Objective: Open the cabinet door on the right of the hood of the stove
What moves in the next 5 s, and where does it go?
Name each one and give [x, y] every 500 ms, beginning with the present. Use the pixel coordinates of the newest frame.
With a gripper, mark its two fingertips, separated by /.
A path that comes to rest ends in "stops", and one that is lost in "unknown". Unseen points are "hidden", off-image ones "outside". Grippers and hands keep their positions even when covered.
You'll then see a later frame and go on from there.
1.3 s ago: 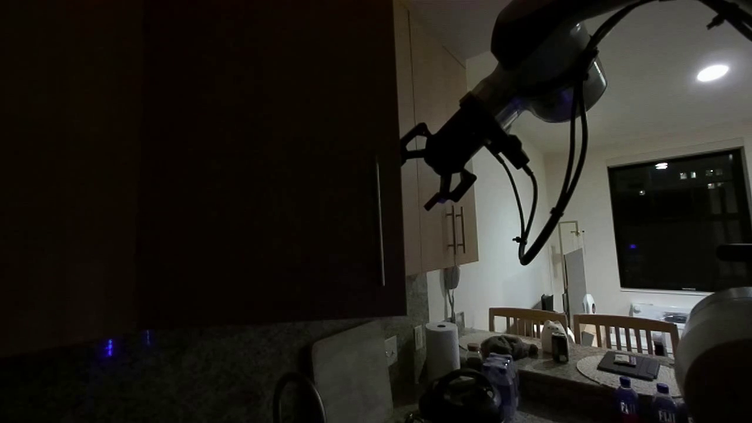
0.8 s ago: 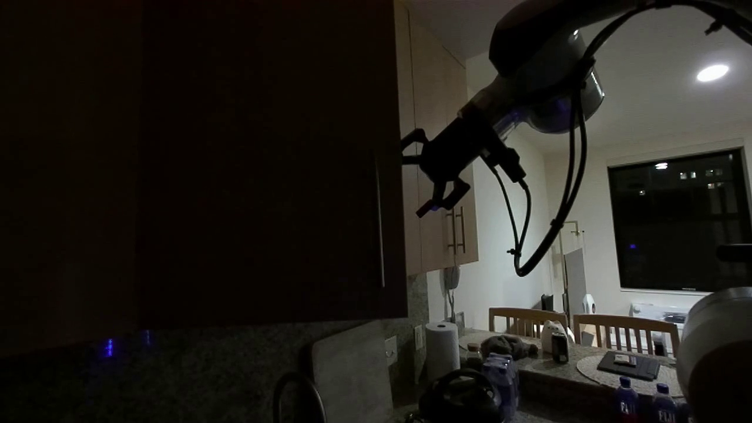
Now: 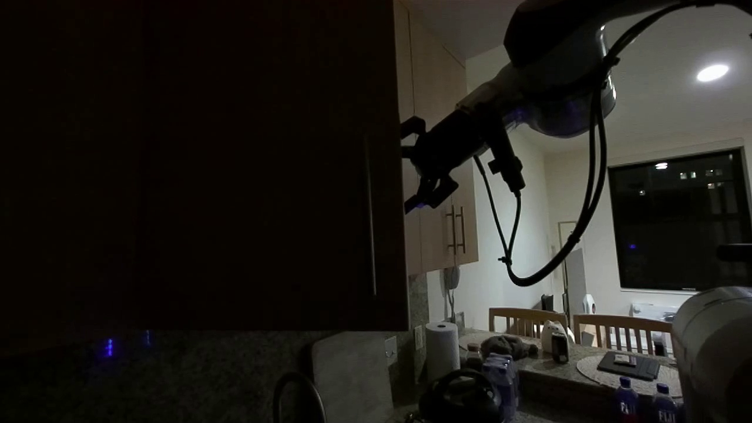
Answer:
brown cabinet door with metal bar handle: [273, 162] [269, 164] [266, 167] [262, 169] [258, 170] [256, 171] [254, 172] [251, 174] [237, 179] [238, 179] [251, 173]
gripper: [401, 211]/[373, 175] [384, 208]/[357, 168] [362, 201]/[330, 162] [344, 199]/[307, 162] [333, 202]/[294, 165] [322, 203]/[282, 167] [313, 203]/[271, 167] [303, 201]/[261, 166] [279, 203]/[235, 167] [278, 207]/[231, 176] [332, 214]/[287, 204]

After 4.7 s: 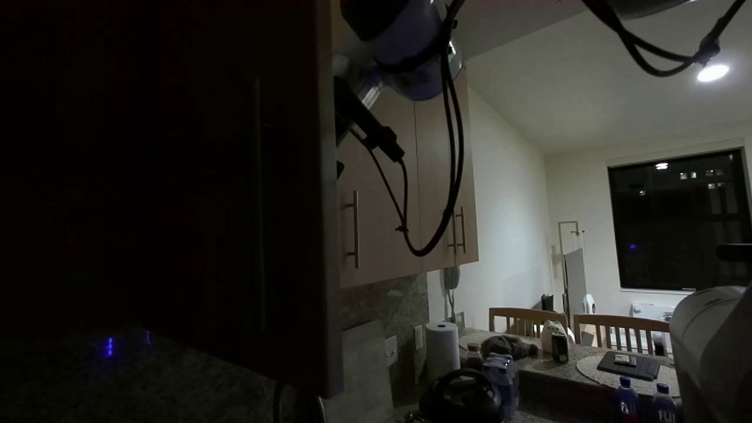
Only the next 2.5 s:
brown cabinet door with metal bar handle: [241, 179] [256, 171] [265, 167] stops
gripper: [294, 210]/[247, 186] [355, 220]/[312, 215] [410, 239]/[370, 244] [435, 249]/[395, 253] [453, 263]/[413, 267] [478, 273]/[436, 277]

